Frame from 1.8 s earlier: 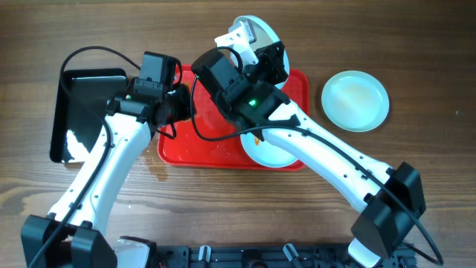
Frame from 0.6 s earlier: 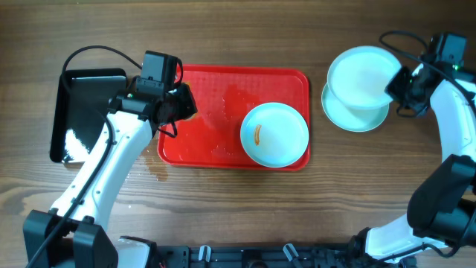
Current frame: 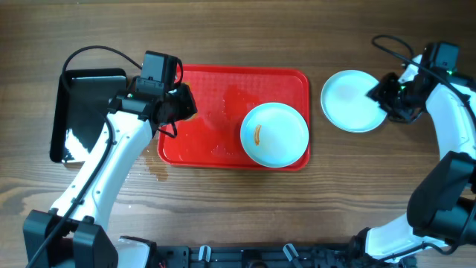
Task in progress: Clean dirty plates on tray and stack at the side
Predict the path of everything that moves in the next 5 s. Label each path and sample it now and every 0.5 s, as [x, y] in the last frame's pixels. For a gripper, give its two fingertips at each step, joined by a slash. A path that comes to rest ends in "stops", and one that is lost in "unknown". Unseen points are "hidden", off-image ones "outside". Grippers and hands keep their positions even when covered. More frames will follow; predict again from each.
light blue plate: [274, 135] [274, 135] [274, 135] [274, 135] [274, 135] [274, 135] [274, 135] [274, 135] [270, 134] [255, 134] [235, 130]
robot's right gripper: [365, 95]/[377, 104] [296, 119]/[315, 121] [300, 131]/[314, 132] [297, 132]/[309, 132] [288, 135]/[298, 136] [285, 132]/[293, 133] [305, 132]/[311, 132] [304, 133]/[311, 133] [303, 137]/[307, 137] [279, 137]/[283, 137] [265, 132]/[266, 132]

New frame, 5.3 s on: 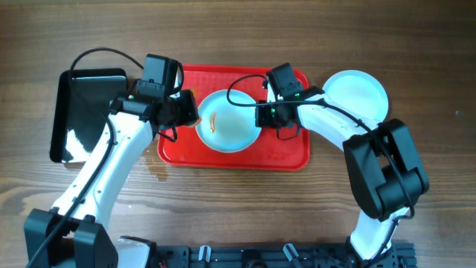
light blue plate: [229, 121] [217, 125] stops
orange and green sponge: [191, 108] [203, 117] [214, 127] [213, 125] [212, 123] [210, 121] [195, 127] hidden hidden hidden hidden
robot's left gripper: [191, 111]/[191, 111] [205, 119]/[205, 119] [217, 130]/[217, 130] [196, 130]/[196, 130] [183, 112]/[183, 112] [212, 123]/[212, 123] [189, 131]/[190, 131] [167, 105]/[167, 105] [214, 110]/[214, 110] [224, 125]/[224, 125] [188, 122]/[188, 122]
robot's right gripper: [259, 120]/[259, 120] [246, 122]/[247, 122] stops

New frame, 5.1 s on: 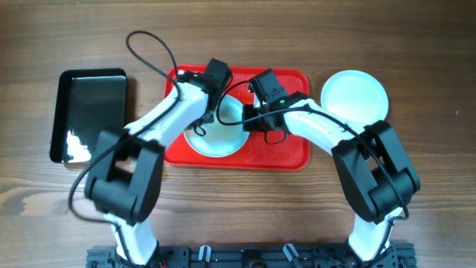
light blue plate: [216, 126] [248, 100] [280, 75] [274, 78] [269, 81] [273, 80] [325, 71] [358, 77] [356, 93] [355, 101] [355, 101]
robot's left gripper: [186, 118]/[186, 118] [192, 100]/[192, 100] [193, 104]/[193, 104] [193, 104]/[193, 104] [193, 104]/[193, 104] [193, 106]/[193, 106] [193, 105]/[193, 105] [193, 104]/[194, 104] [193, 104]/[194, 104] [182, 99]/[182, 99] [113, 102]/[113, 102]
robot's right gripper: [248, 123]/[248, 123] [271, 100]/[271, 100] [315, 67]/[315, 67] [309, 53]/[309, 53] [312, 54]/[312, 54] [301, 72]/[301, 72] [380, 67]/[380, 67] [386, 95]/[386, 95] [383, 96]/[397, 103] [356, 91]/[373, 100] [300, 95]/[317, 99]

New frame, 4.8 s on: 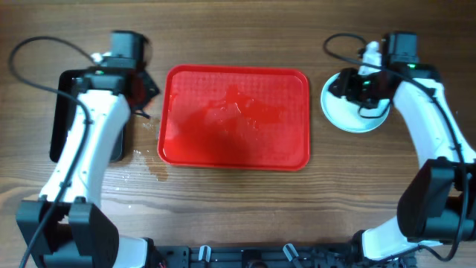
robot's left gripper: [134, 94]/[135, 94] [101, 114]/[102, 114] [90, 130]/[103, 116] [92, 103]/[112, 82] [117, 120]/[149, 94] stops
robot's right gripper: [325, 90]/[342, 96] [277, 98]/[296, 99] [270, 101]/[289, 101] [292, 112]/[313, 110] [315, 163]/[353, 155] [315, 165]/[353, 159] [318, 155]/[355, 144] [319, 150]/[353, 137] [318, 147]/[354, 134] [328, 141]/[368, 133] [329, 141]/[368, 133]

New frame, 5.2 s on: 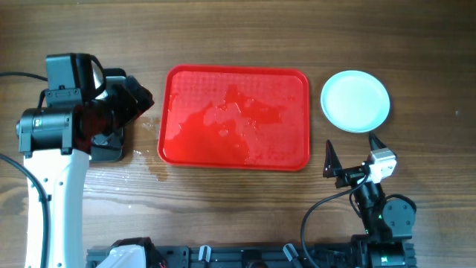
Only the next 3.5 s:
robot's left gripper: [117, 120]/[149, 95] [127, 125]/[162, 103] [147, 135]/[181, 128] [142, 144]/[175, 141] [138, 144]/[174, 145] [126, 143]/[164, 142] stops

